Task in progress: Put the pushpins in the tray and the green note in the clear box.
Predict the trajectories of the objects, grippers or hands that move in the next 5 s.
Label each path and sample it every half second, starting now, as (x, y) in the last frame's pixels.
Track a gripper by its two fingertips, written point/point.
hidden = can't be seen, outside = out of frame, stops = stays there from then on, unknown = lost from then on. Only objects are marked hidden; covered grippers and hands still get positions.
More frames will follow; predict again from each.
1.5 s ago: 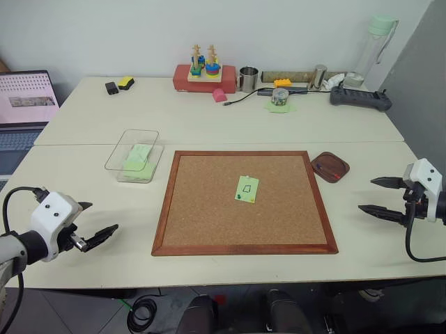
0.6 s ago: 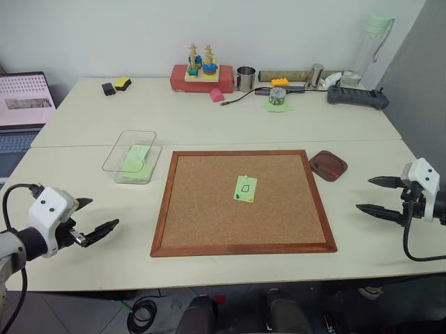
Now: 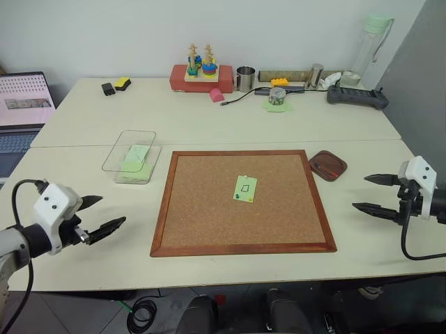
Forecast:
white pushpin: (246, 177) (246, 177) (245, 176) (244, 176) (242, 177) (241, 176) (240, 175) (250, 165) (297, 139) (321, 159) (323, 157)
left gripper: (103, 198)/(126, 218) (145, 202)/(160, 216) (186, 207)/(193, 214) (219, 211)/(220, 212) (217, 212)/(218, 213) stops
right gripper: (364, 178)/(352, 204) (328, 171)/(316, 196) (292, 165)/(280, 188) (261, 160)/(249, 182) (248, 165)/(238, 183) (240, 170)/(236, 178) (238, 173)/(237, 175) (248, 162)/(247, 165) (295, 136)/(294, 138) (323, 159)/(321, 161) (330, 148)/(318, 156)

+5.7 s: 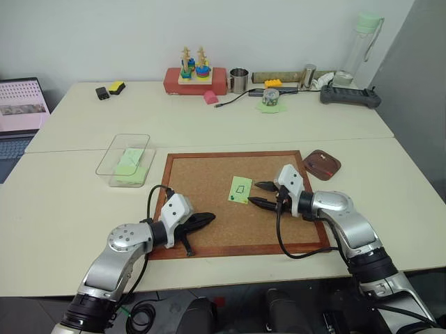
yellow pushpin: (245, 200) (244, 200) (243, 200) (261, 182) (284, 158) (314, 161) stops
left gripper: (215, 215)/(216, 216) (214, 215)/(215, 217) (214, 216)/(215, 217) (214, 216)/(215, 217) (214, 216)/(215, 218) (213, 217)/(214, 219) (213, 217)/(213, 219) (212, 217)/(213, 219) (211, 218)/(212, 219) (212, 214)/(213, 216) (214, 198)/(220, 200)
right gripper: (254, 184)/(247, 198) (247, 192)/(243, 201) (242, 198)/(241, 202) (261, 180)/(259, 182) (284, 157)/(282, 158) (315, 159)/(313, 162) (308, 145)/(297, 157) (250, 174)/(242, 191) (230, 188)/(226, 200) (226, 194)/(224, 199) (227, 194)/(226, 198)

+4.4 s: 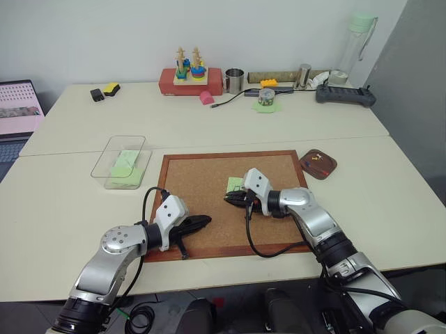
white pushpin: (318, 156) (320, 156) (322, 156) (323, 156) (324, 156) (325, 156) (328, 157) (326, 157) (326, 157) (326, 157) hidden
yellow pushpin: (314, 158) (316, 158) (318, 158) (319, 158) (319, 159) (321, 159) (324, 160) (321, 159) (322, 159) (322, 159) hidden
green pushpin: (227, 197) (228, 196) (229, 195) (228, 199) (227, 201) (233, 195) (274, 170) (327, 169) (325, 167) (325, 167) hidden
green note with square drawing: (236, 190) (235, 184) (235, 178) (232, 178) (231, 180) (231, 181) (230, 178) (231, 179) (231, 180) (203, 168) (137, 143)
left gripper: (211, 218)/(212, 219) (213, 201)/(219, 204) (216, 185)/(226, 188) (222, 177)/(238, 181) (233, 180)/(240, 182) (236, 179)/(237, 180) (234, 175)/(235, 176) (236, 176)/(237, 178) (236, 177)/(237, 179) (208, 167)/(210, 168) (142, 143)/(144, 144)
right gripper: (226, 194)/(224, 199) (227, 194)/(225, 198) (228, 194)/(227, 197) (226, 197)/(227, 201) (225, 199)/(226, 202) (231, 193)/(232, 196) (273, 168)/(273, 171) (328, 167)/(325, 169) (327, 162)/(320, 167) (311, 148)/(300, 163) (268, 127)/(261, 157)

